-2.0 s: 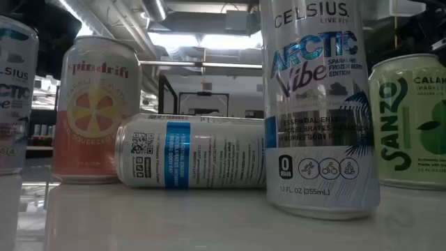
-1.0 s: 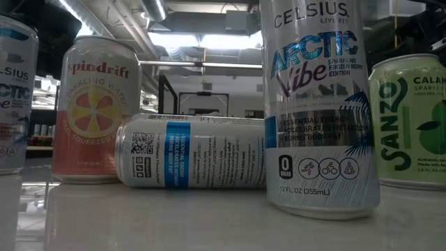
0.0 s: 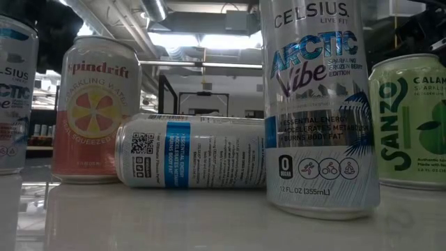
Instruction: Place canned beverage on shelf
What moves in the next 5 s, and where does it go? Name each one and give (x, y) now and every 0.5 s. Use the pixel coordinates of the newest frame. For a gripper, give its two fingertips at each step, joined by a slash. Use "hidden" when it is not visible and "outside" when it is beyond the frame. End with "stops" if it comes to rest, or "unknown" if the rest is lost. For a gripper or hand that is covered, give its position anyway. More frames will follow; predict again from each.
robot's left gripper: (117, 57)/(117, 56) (130, 73)/(124, 58) (131, 72)/(130, 52) (132, 66)/(127, 43) (130, 15)/outside (115, 17)/outside (79, 19)/outside (49, 28)/outside (37, 41)/outside (36, 58)/outside (35, 58)/outside

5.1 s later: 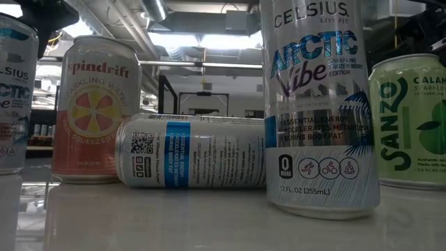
silver Celsius Arctic Vibe can: (6, 96) (5, 95) (1, 93) (38, 44) (124, 3) (185, 30) (202, 78) (194, 104) stops
robot's left gripper: (34, 58)/outside (30, 69)/outside (19, 72)/outside (55, 23)/outside outside (194, 10)/(185, 4) (213, 75)/(206, 77) (196, 91)/(187, 90) (196, 91)/(185, 89) (200, 91)/(189, 90) (200, 91)/(189, 90)

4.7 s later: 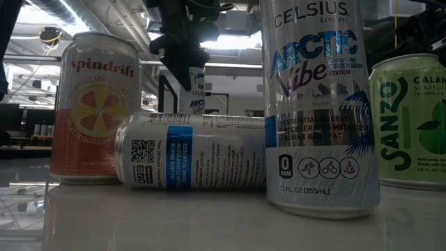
robot's left gripper: (200, 91)/(189, 90) (200, 91)/(189, 90) (201, 91)/(188, 89) (198, 91)/(193, 91) (193, 92)/(199, 90) (187, 92)/(202, 90) (185, 93)/(206, 89) (185, 93)/(206, 89) (187, 93)/(205, 89) (191, 92)/(204, 89) (200, 93)/(207, 89)

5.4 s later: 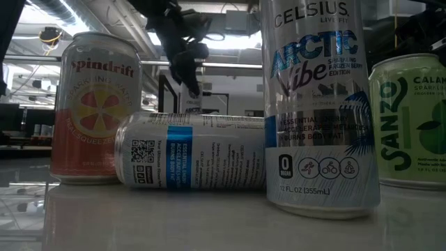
robot's left gripper: (195, 96)/(197, 94) (194, 96)/(196, 92) (194, 96)/(196, 93) (193, 97)/(196, 93) (194, 96)/(198, 92) (205, 75)/(209, 69) (202, 43)/(202, 31) (179, 38)/(178, 24) (169, 50)/(168, 37) (174, 50)/(172, 37) (174, 48)/(171, 34)
robot's right gripper: (356, 61)/(356, 61) (356, 61)/(356, 61) (356, 61)/(356, 61) (356, 61)/(356, 61) (356, 61)/(356, 61) (355, 44)/(353, 47) outside/(362, 5) outside outside outside/(354, 11) (386, 22)/(375, 46)

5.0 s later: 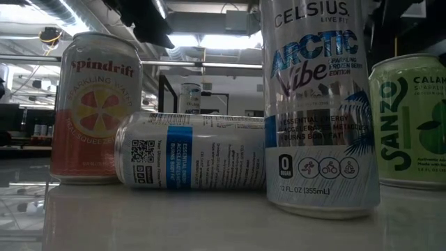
silver Celsius Arctic Vibe can: hidden hidden hidden hidden hidden hidden hidden (375, 40) (307, 57) (256, 82) (256, 102)
robot's left gripper: (174, 48)/(171, 34) (174, 48)/(171, 34) (174, 48)/(171, 34) (174, 48)/(171, 34) (174, 48)/(171, 34) (174, 48)/(171, 34) (174, 48)/(171, 34) (177, 45)/(175, 30) (186, 33)/(185, 16) stops
robot's right gripper: (386, 22)/(375, 46) (392, 23)/(380, 47) (400, 28)/(382, 61) (409, 50)/(389, 79) (408, 60)/(389, 87) (406, 62)/(388, 88) (406, 88)/(393, 102) (369, 41)/(356, 62) (286, 32)/(279, 43) (255, 68)/(249, 74) (255, 85)/(248, 90)

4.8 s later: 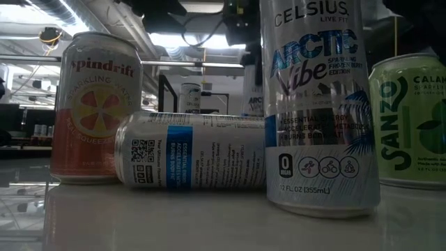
robot's left gripper: (187, 32)/(186, 15) (187, 32)/(186, 15) (187, 32)/(186, 15) (187, 32)/(186, 15) (187, 32)/(186, 15) (197, 16)/outside (236, 24)/(244, 6) (254, 55)/(266, 44) (244, 69)/(257, 63) (244, 73)/(257, 66) (247, 94)/(260, 89)
robot's right gripper: (256, 81)/(250, 86) (256, 85)/(248, 90) (256, 86)/(248, 91) (251, 87)/(243, 90) (252, 83)/(244, 86) (269, 50)/(260, 56) (300, 17)/(290, 28) (311, 39)/(304, 48) (311, 54)/(304, 62) stops

